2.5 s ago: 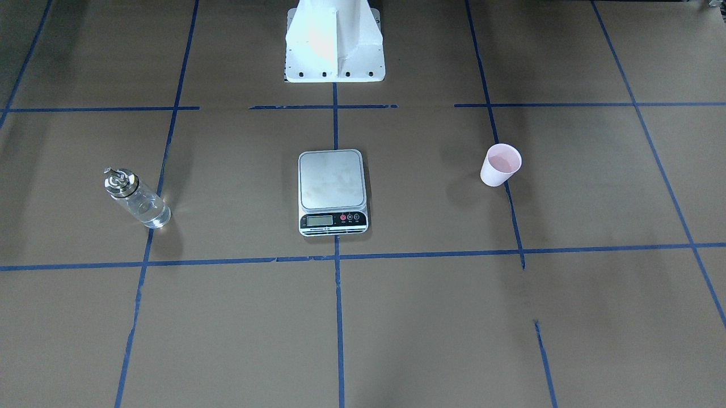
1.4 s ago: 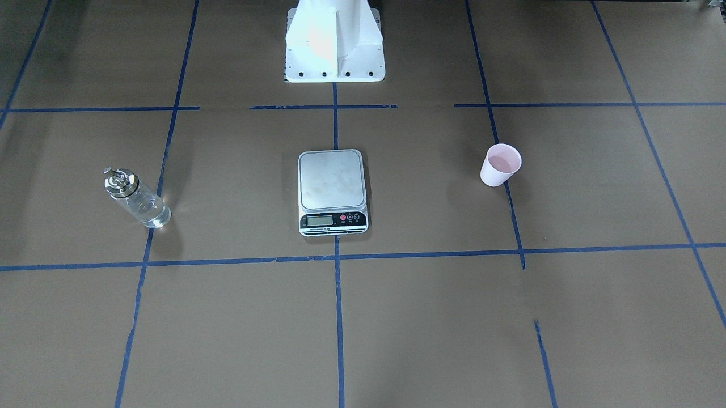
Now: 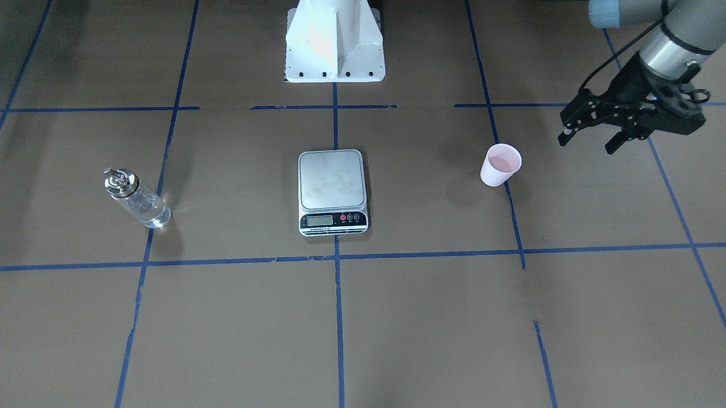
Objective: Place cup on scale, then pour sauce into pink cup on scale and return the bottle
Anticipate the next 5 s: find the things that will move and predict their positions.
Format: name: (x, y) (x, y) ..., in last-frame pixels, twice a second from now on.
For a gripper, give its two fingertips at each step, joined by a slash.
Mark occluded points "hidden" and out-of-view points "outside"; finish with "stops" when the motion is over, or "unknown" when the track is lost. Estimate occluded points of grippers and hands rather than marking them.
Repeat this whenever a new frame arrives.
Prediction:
pink cup: (500, 164) (500, 164) (500, 164) (500, 164) (500, 163) (497, 155) (494, 148) (447, 136) (385, 151) (352, 163) (339, 171)
robot's left gripper: (607, 150)/(563, 142) (570, 155)/(530, 156) (558, 158)/(522, 162) (541, 156)/(507, 161) (533, 160)/(499, 165) (522, 162)/(503, 165) (509, 150)/(508, 150) (468, 129)/(467, 129) (398, 144)/(397, 144) (352, 158)/(351, 159) (343, 167)/(342, 167)

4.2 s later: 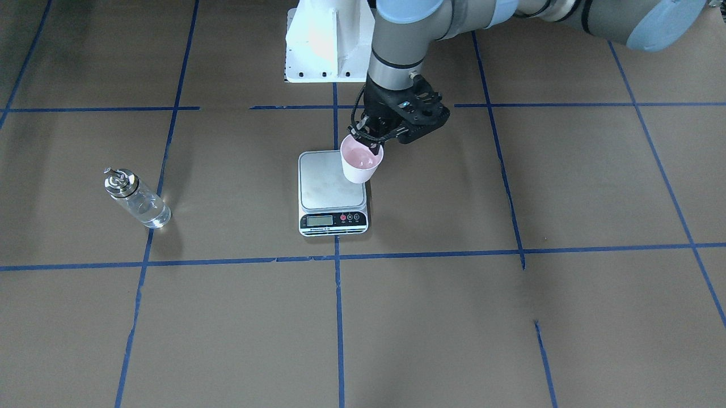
pink cup: (361, 159) (347, 166) (334, 173) (331, 174) (332, 171) stops
robot's left gripper: (376, 150)/(375, 151) (345, 163)/(344, 164) (344, 167)/(342, 167) (352, 166)/(351, 167) (352, 162)/(351, 163) (349, 159)/(348, 160) (361, 148)/(336, 160) (380, 109)/(340, 121) (452, 96)/(407, 104) (539, 95)/(490, 100) (649, 101)/(591, 99)
robot's right gripper: outside outside outside outside outside outside outside outside outside (24, 87)/outside (125, 110)/(82, 111)

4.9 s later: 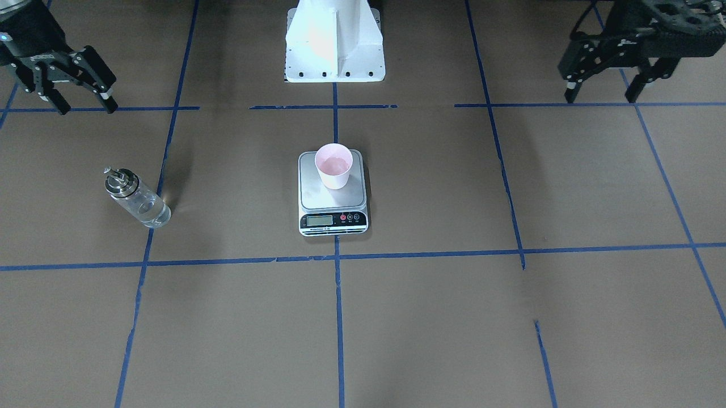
robot's left gripper: (628, 100)/(571, 100) (725, 103)/(661, 93) outside/(679, 103) outside/(678, 127) outside/(684, 144) outside/(693, 151) outside/(694, 153) outside/(698, 155) stops
robot's right gripper: (115, 108)/(72, 110) (152, 119)/(109, 119) (165, 142)/(123, 146) (158, 156)/(115, 161) (162, 169)/(118, 173) (164, 177)/(121, 181) (170, 193)/(126, 196) (162, 198)/(117, 201) (163, 202)/(118, 204) (165, 205)/(120, 208) (161, 210)/(127, 212)

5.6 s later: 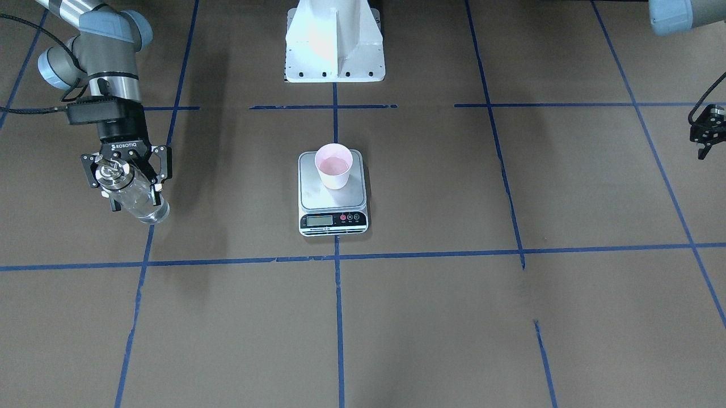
clear glass bottle with metal spout: (134, 192) (131, 173) (162, 167) (183, 162) (201, 157) (220, 164) (239, 173) (246, 171) (246, 164) (248, 160) (249, 155)
robot's left gripper: outside/(705, 156) outside/(706, 150) outside/(702, 134) outside outside outside outside outside outside outside outside
robot's right gripper: (157, 204)/(121, 208) (154, 188)/(115, 192) (177, 186)/(135, 187) (214, 175)/(177, 170) (215, 174)/(184, 164) (237, 182)/(214, 170) (255, 193)/(237, 181) (252, 188)/(240, 173) (251, 184)/(245, 167) (249, 179)/(249, 159) (250, 176)/(253, 155)

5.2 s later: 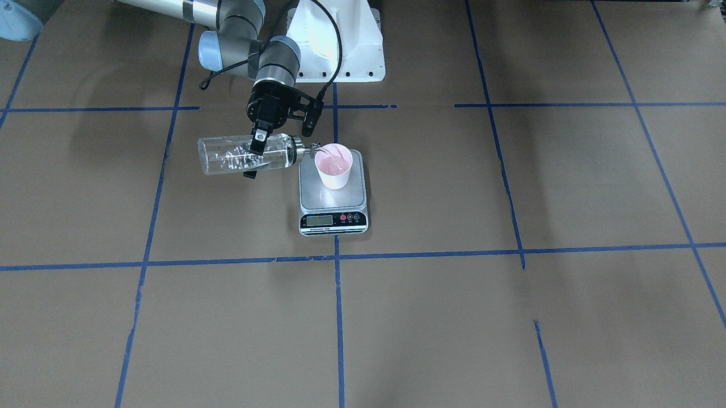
clear glass bottle with metal spout: (250, 153) (248, 150) (247, 146) (247, 153) (244, 158) (237, 159) (229, 161) (212, 169) (179, 190) (156, 190) (134, 189)
robot's right gripper: (249, 173)/(255, 152) (247, 168)/(258, 146) (247, 167)/(252, 145) (249, 172)/(247, 151) (254, 176)/(242, 158) (256, 178)/(237, 162) (256, 178)/(230, 167) (233, 180)/(199, 175) (200, 202)/(165, 203) (167, 215)/(133, 216) (139, 208)/(106, 207)

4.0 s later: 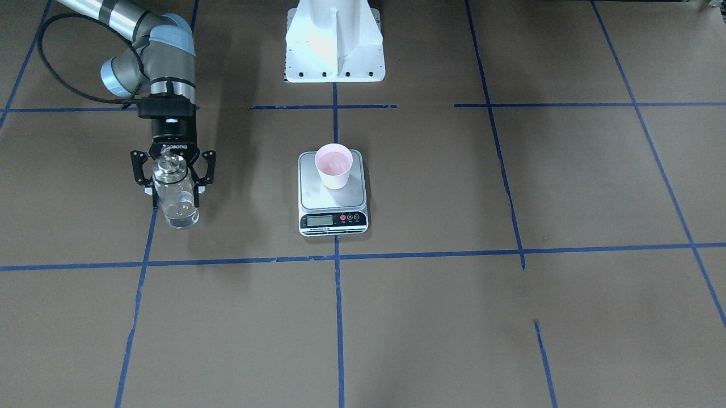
clear glass bottle with metal spout: (176, 192) (154, 190) (132, 189) (114, 188) (132, 185) (139, 184) stops
robot's right gripper: (197, 204)/(161, 205) (163, 214)/(130, 216) (138, 207)/(105, 206) (133, 203)/(101, 200) (152, 199)/(121, 197) (158, 198)/(127, 195) (158, 198)/(128, 195) (161, 197)/(130, 195) (161, 197)/(130, 195) (160, 197)/(127, 195) (167, 192)/(123, 190)

